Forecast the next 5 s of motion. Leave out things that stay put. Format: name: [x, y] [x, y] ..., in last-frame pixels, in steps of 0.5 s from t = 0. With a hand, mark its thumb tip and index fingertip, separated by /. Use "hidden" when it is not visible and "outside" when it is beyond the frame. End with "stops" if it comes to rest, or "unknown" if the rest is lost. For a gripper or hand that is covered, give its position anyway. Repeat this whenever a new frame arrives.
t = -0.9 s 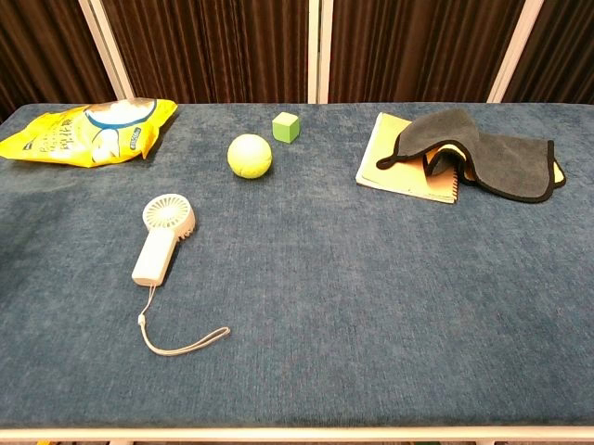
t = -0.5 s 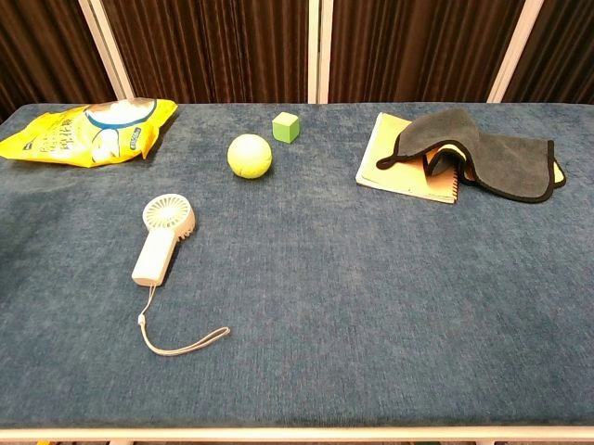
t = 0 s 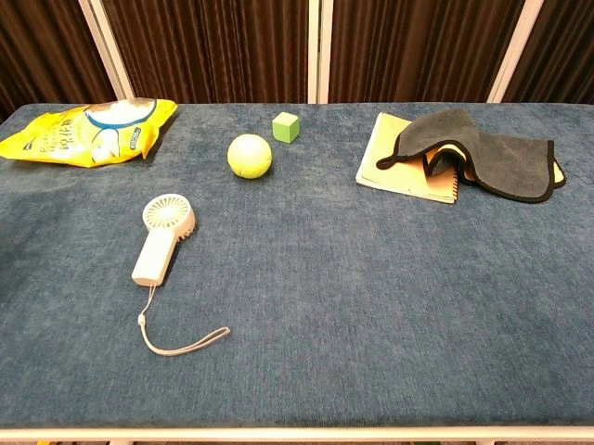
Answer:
left robot hand: outside [21, 210]/[71, 143] [54, 254]/[109, 198] [96, 273]/[150, 224] [105, 276]/[156, 230] [105, 276]/[155, 231] [106, 275]/[157, 231] [109, 277]/[161, 233] [112, 280]/[163, 235] [110, 282]/[161, 235] [106, 240]/[156, 191]

